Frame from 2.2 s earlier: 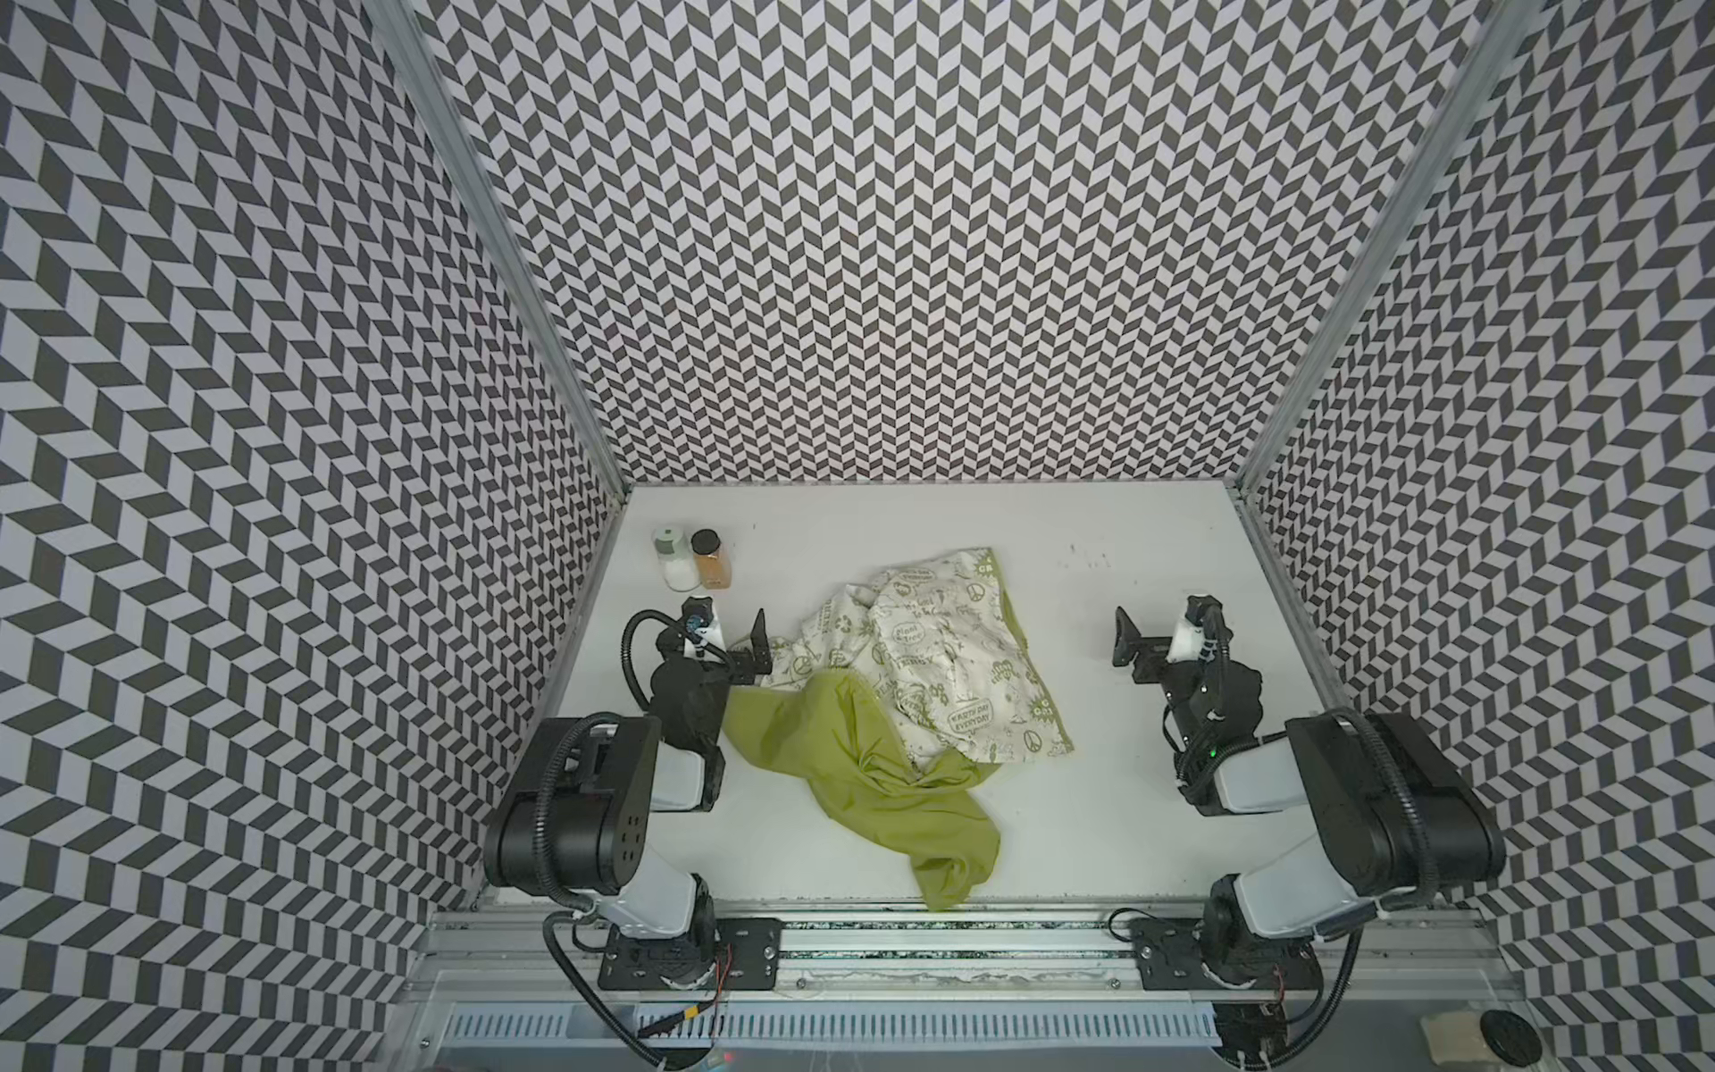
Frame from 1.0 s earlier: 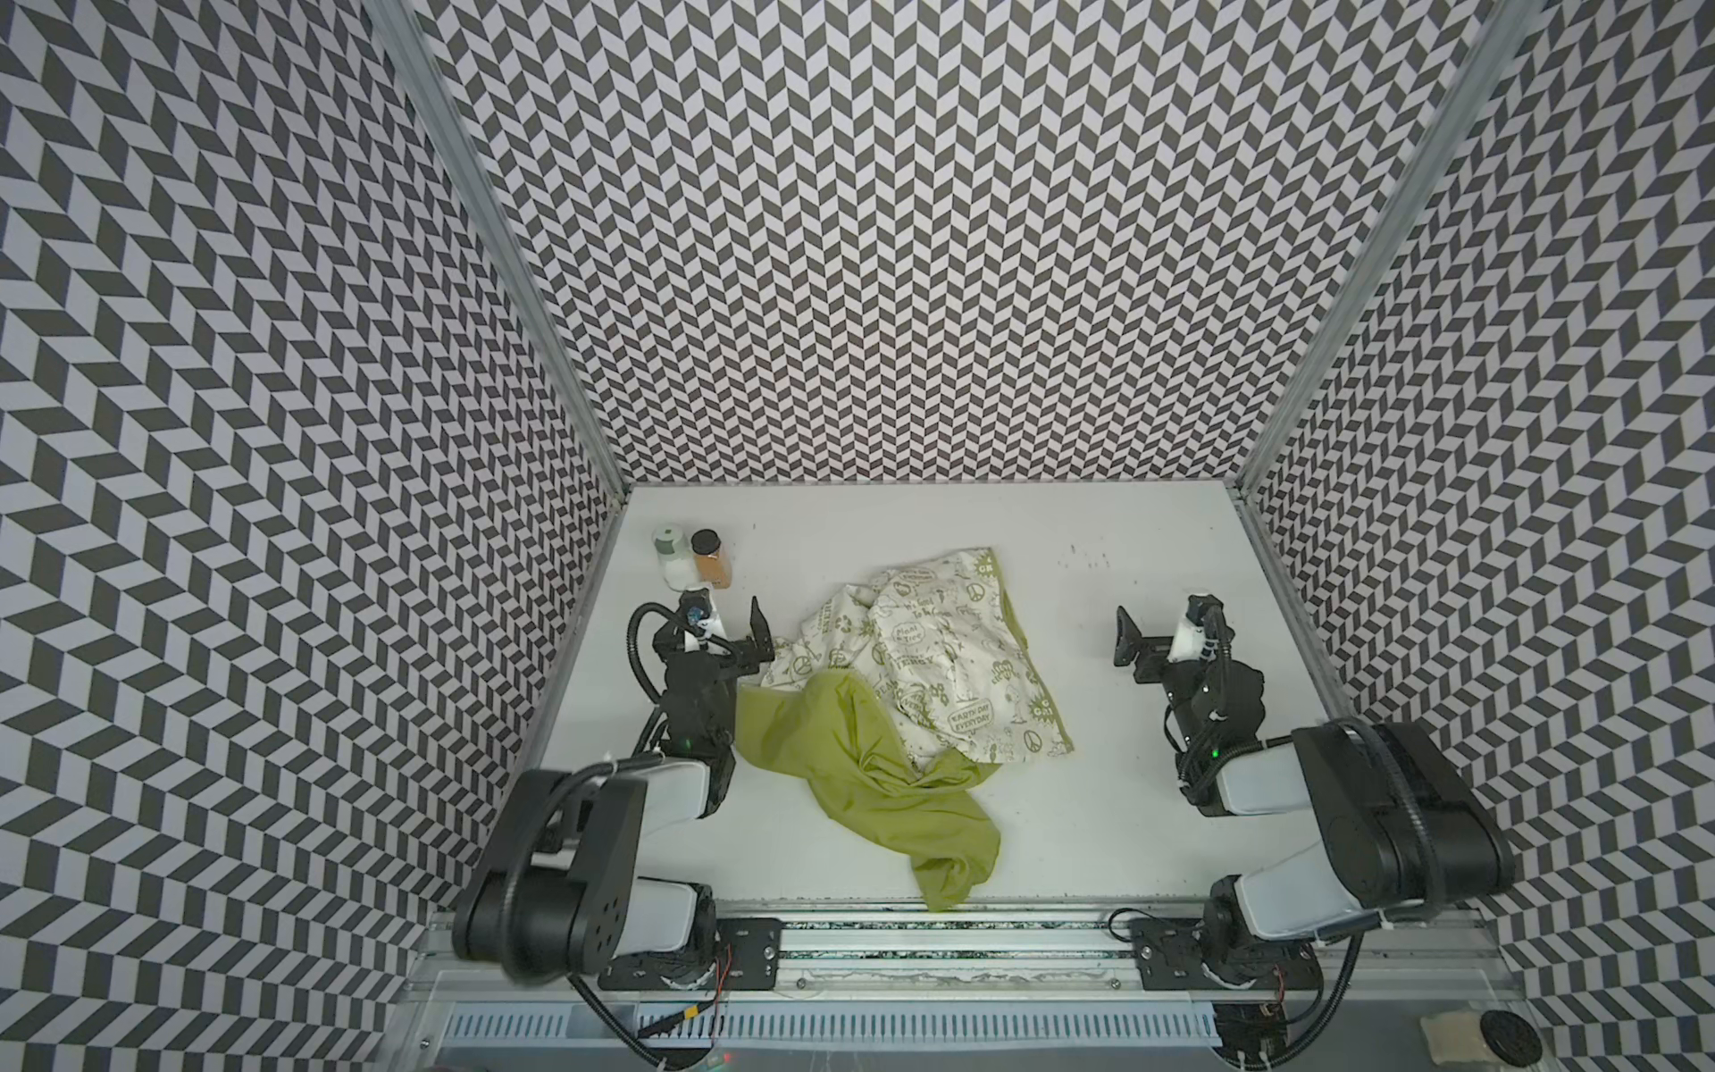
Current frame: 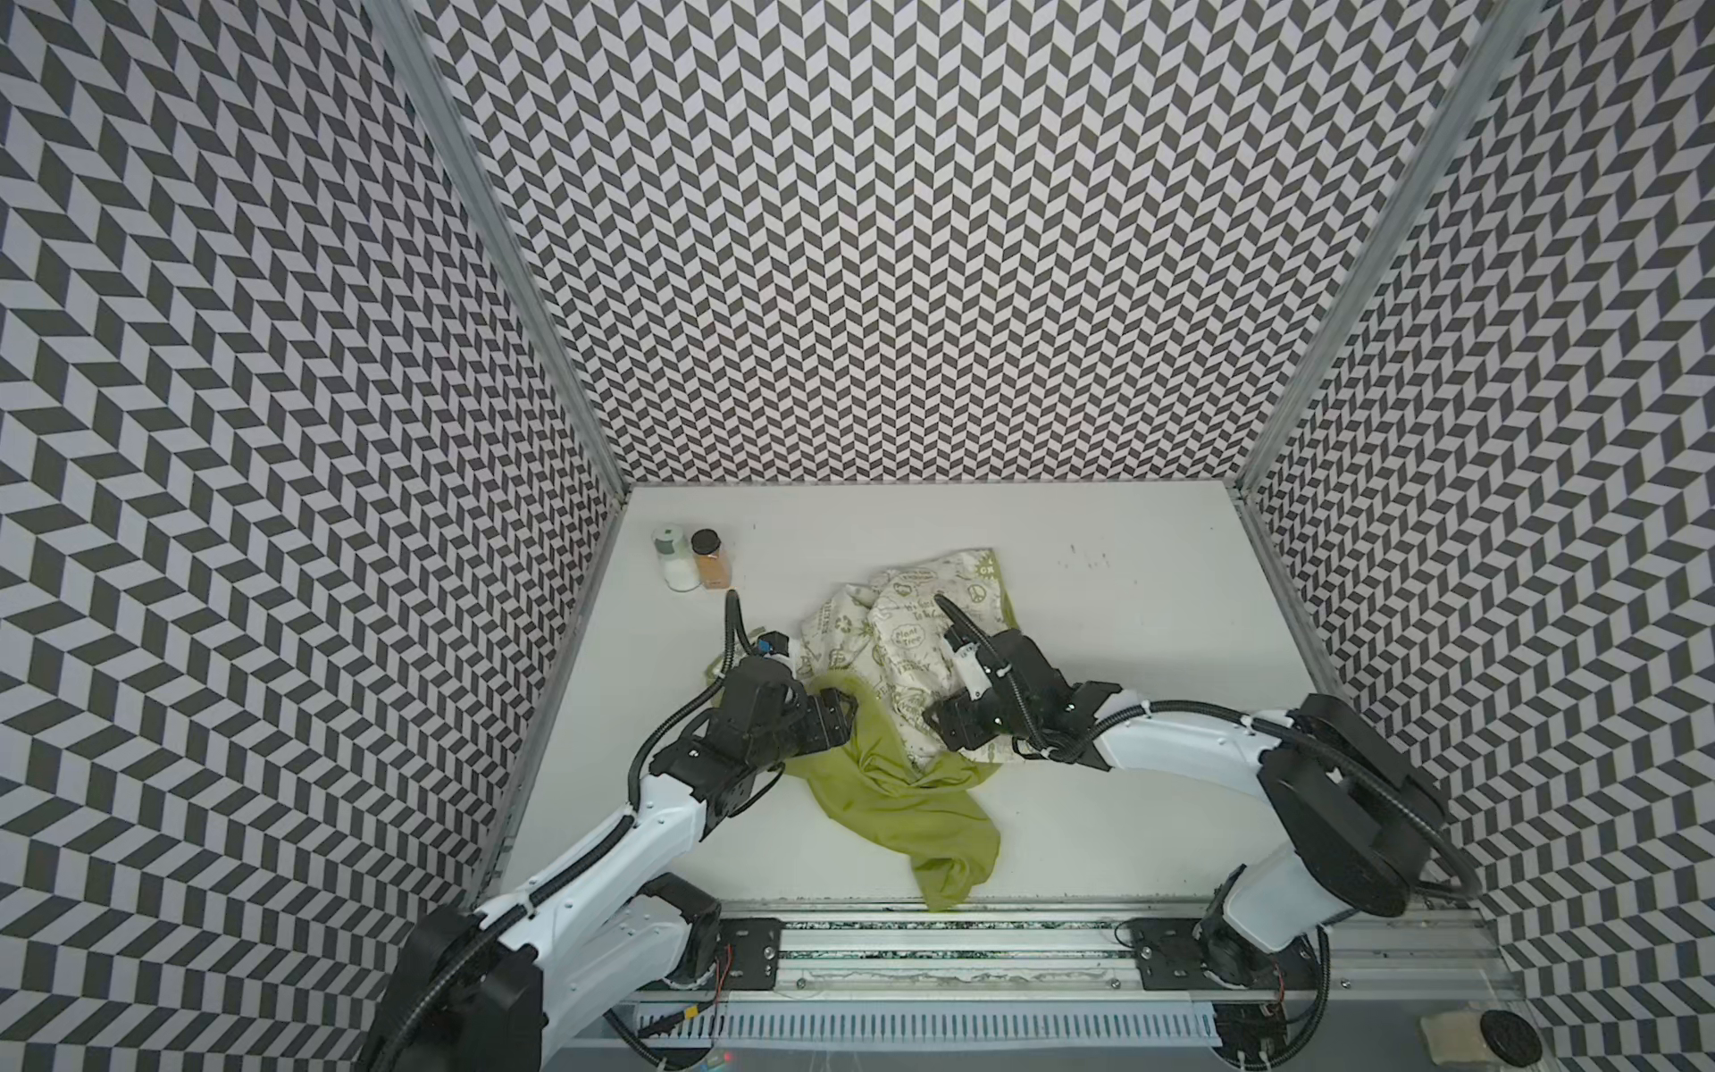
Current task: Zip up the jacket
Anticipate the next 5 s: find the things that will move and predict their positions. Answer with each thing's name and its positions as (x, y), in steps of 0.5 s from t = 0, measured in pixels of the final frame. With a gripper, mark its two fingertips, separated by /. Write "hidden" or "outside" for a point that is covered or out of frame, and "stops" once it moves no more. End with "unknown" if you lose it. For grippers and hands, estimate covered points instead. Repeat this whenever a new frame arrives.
green jacket with printed white lining: (903, 702) (938, 670) (975, 635) (986, 638) (986, 638) (991, 643) (994, 659) stops
robot's left gripper: (813, 713)/(856, 704) (875, 617)/(876, 617) (844, 612)/(880, 613) (877, 651)/(924, 654) (958, 669)/(965, 670) (890, 725)/(891, 725) (849, 742)/(869, 739) (841, 733)/(865, 729) (833, 729)/(857, 724) stops
robot's right gripper: (928, 712)/(966, 691) (1060, 626)/(1062, 626) (1076, 639)/(1124, 640) (993, 653)/(1032, 648) (1034, 679)/(1064, 680) (943, 708)/(968, 701) (900, 804)/(924, 786) (904, 773)/(926, 755) (890, 762)/(910, 754) (883, 769)/(907, 761) (892, 733)/(897, 731)

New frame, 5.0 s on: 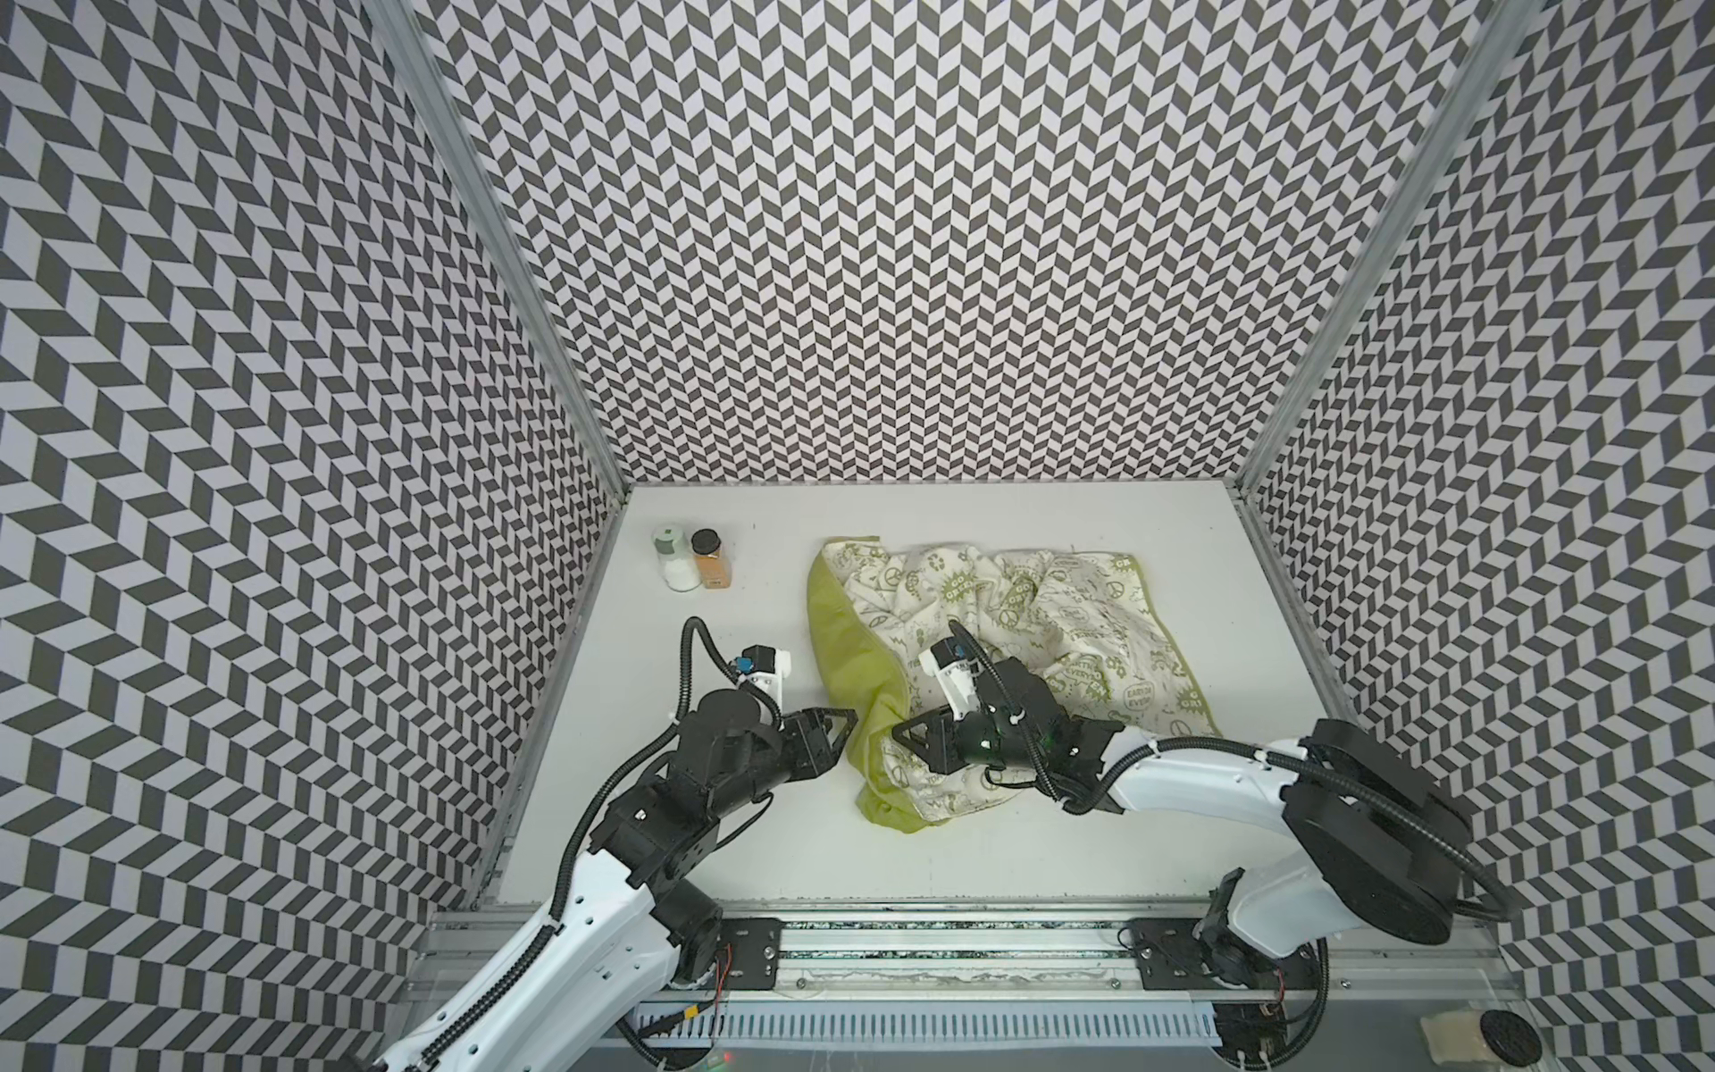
robot's left gripper: (832, 721)/(855, 716) (879, 734)/(900, 730) (875, 782)/(905, 783) (862, 788)/(878, 788) (853, 784)/(860, 784) (804, 681)/(806, 681) (787, 670)/(806, 662) (888, 759)/(909, 746) (870, 738)/(896, 723) (863, 727)/(894, 712) (874, 719)/(900, 707)
robot's right gripper: (892, 733)/(897, 731) (912, 733)/(916, 732) (955, 773)/(973, 765) (946, 760)/(963, 751) (924, 759)/(935, 753) (903, 740)/(904, 740) (875, 686)/(877, 686) (885, 674)/(887, 674) (900, 677)/(901, 677) stops

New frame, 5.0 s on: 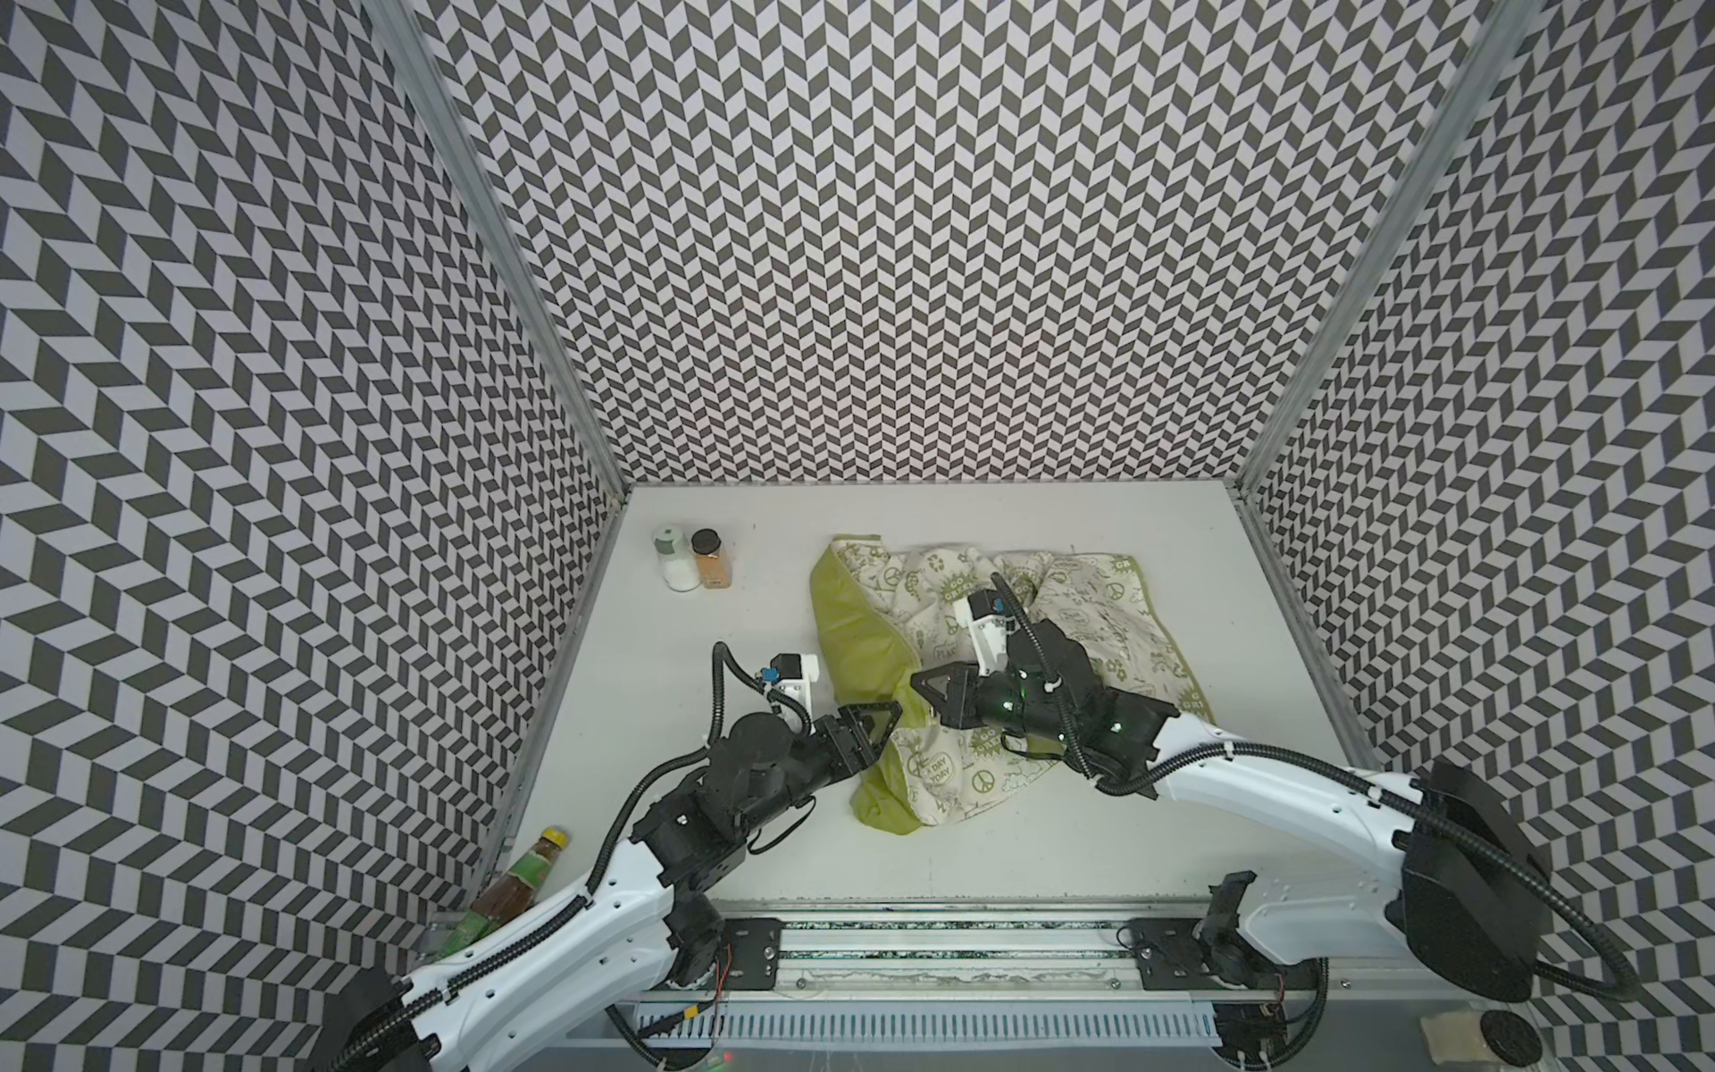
robot's left gripper: (874, 719)/(900, 707) (900, 725)/(921, 718) (913, 721)/(914, 721) (903, 721)/(904, 720) (905, 721)/(906, 721) (900, 725)/(900, 725) (895, 725)/(895, 725) (889, 727)/(896, 723) (893, 736)/(905, 730) (885, 747)/(899, 737) (898, 737)/(901, 735)
robot's right gripper: (914, 678)/(915, 678) (913, 685)/(915, 685) (913, 691)/(914, 691) (956, 700)/(979, 694) (918, 733)/(930, 726) (905, 745)/(912, 740) (895, 723)/(907, 717) (900, 734)/(902, 733) (898, 736)/(902, 734) (900, 727)/(903, 726) (899, 742)/(906, 739)

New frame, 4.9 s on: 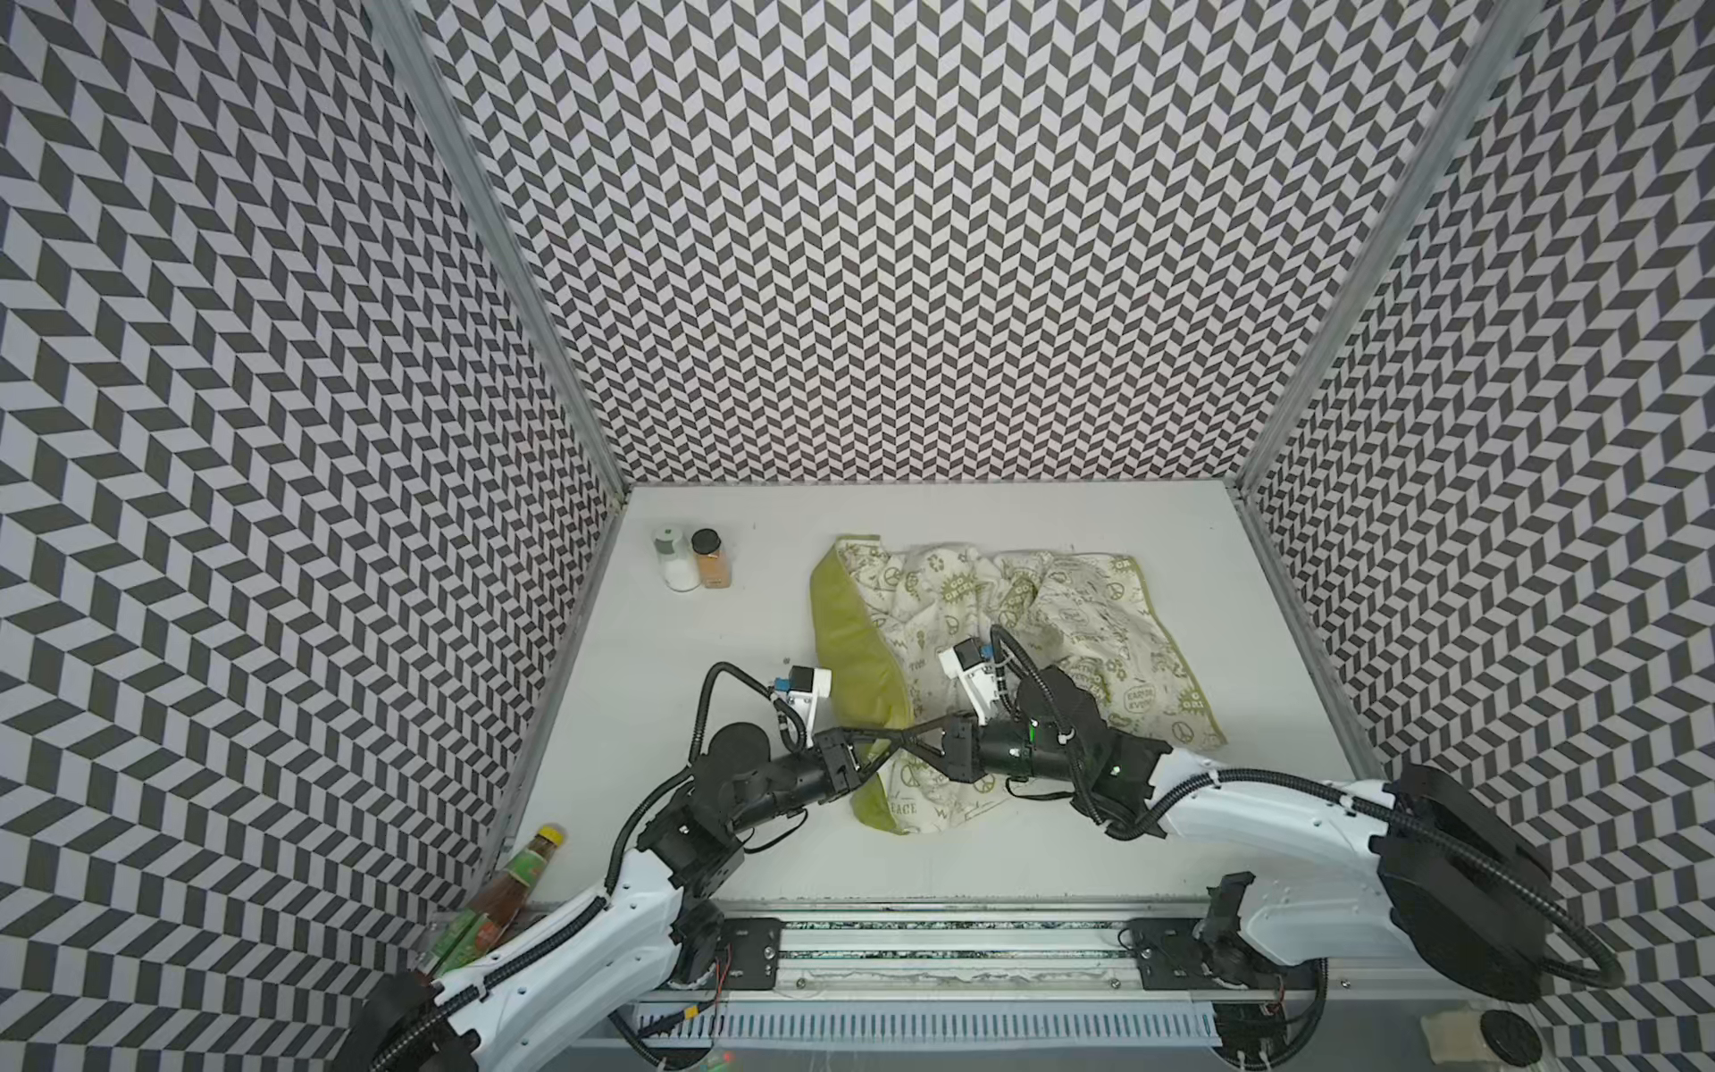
green jacket with printed white lining: (994, 667) (993, 667) (985, 668) (950, 674) (898, 687) (893, 692) (887, 694) (887, 694) (887, 694) (882, 686) (880, 680)
robot's left gripper: (897, 739)/(901, 736) (897, 733)/(897, 733) (880, 727)/(881, 727) (847, 720)/(847, 720) (814, 716)/(815, 716) (810, 713)/(817, 709) (753, 669)/(786, 649) (882, 735)/(924, 740) (905, 769)/(929, 773) (930, 724)/(930, 724) (940, 701)/(941, 700)
robot's right gripper: (897, 740)/(902, 739) (899, 745)/(914, 739) (1100, 643)/(1142, 662) (1031, 714)/(1043, 716) (927, 750)/(960, 741) (1008, 775)/(1047, 781) (1006, 775)/(1008, 776) (990, 713)/(997, 714) (1032, 748)/(1072, 758) (1001, 746)/(1032, 756) (995, 729)/(1008, 734)

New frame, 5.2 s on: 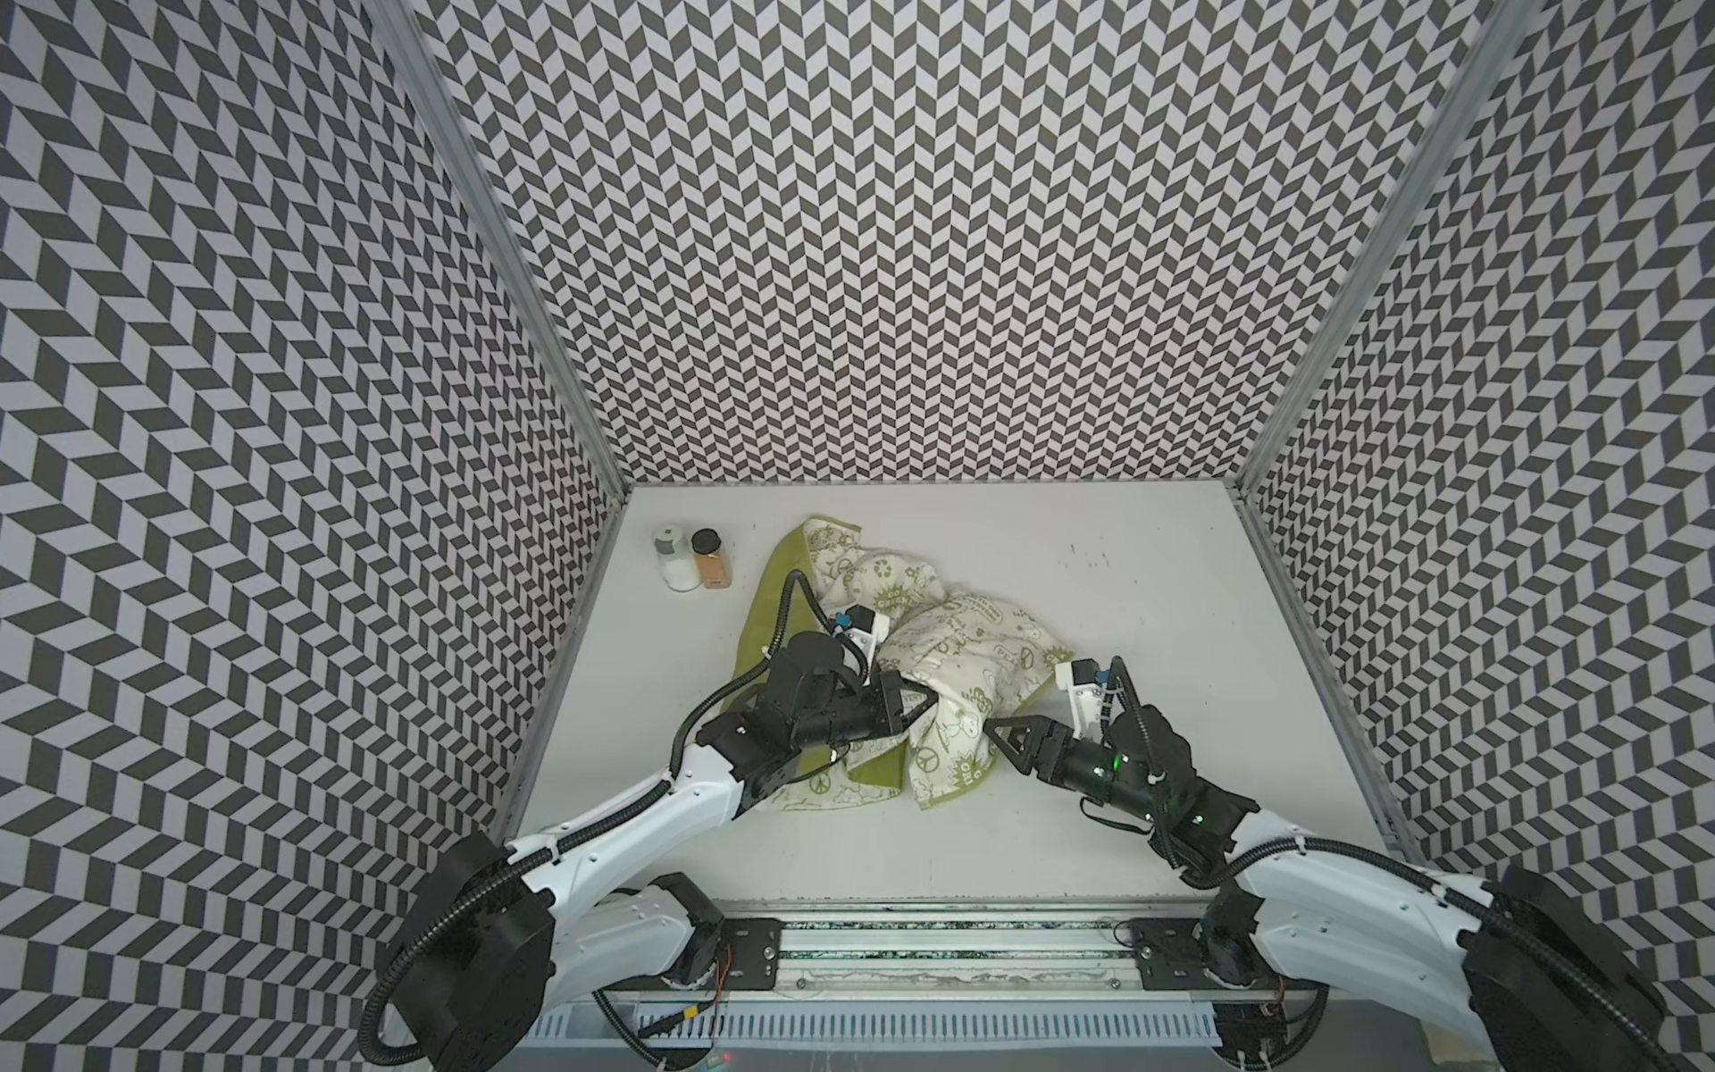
robot's left gripper: (937, 696)/(937, 695) (900, 699)/(934, 693) (904, 676)/(962, 710) (924, 692)/(989, 728) (916, 691)/(963, 713) (941, 693)/(997, 723) (923, 687)/(989, 703) (942, 697)/(943, 698) (954, 658)/(955, 659) (978, 670)/(979, 671) (938, 657)/(957, 658)
robot's right gripper: (986, 724)/(1005, 732) (1000, 696)/(1002, 696) (1008, 623)/(1010, 623) (966, 632)/(967, 632) (957, 641)/(958, 641) (964, 653)/(965, 653) (966, 651)/(966, 652) (960, 655)/(974, 661) (1008, 736)/(1013, 723) (957, 730)/(957, 714) (957, 724)/(957, 723)

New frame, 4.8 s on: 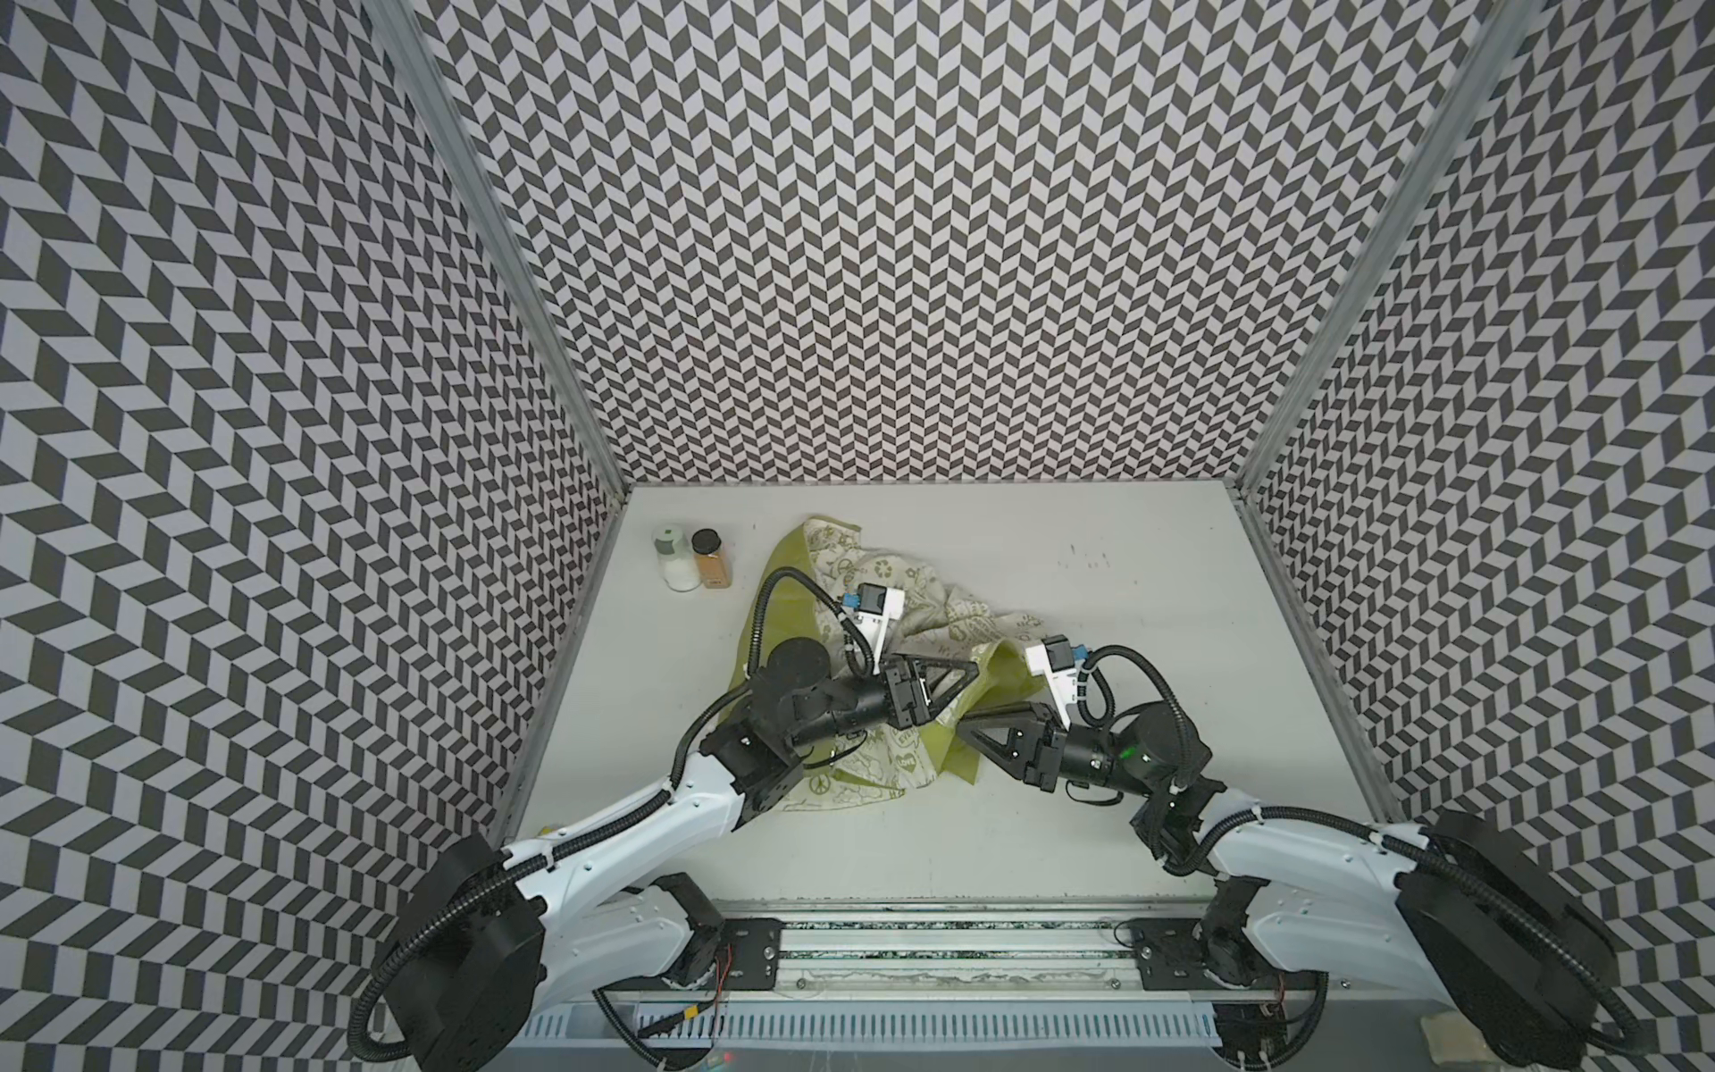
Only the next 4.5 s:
robot's left gripper: (959, 664)/(976, 667) (913, 672)/(937, 675) (888, 772)/(937, 789) (892, 825)/(950, 839) (942, 758)/(943, 758) (947, 735)/(948, 735) (946, 722)/(947, 722) (928, 717)/(929, 717) (922, 724)/(923, 724) (871, 710)/(924, 710)
robot's right gripper: (957, 727)/(957, 721) (947, 713)/(947, 713) (984, 764)/(1013, 765) (975, 833)/(1005, 839) (977, 811)/(1002, 824) (966, 772)/(980, 783) (955, 761)/(970, 774) (951, 754)/(966, 766) (962, 731)/(966, 733) (972, 651)/(973, 651)

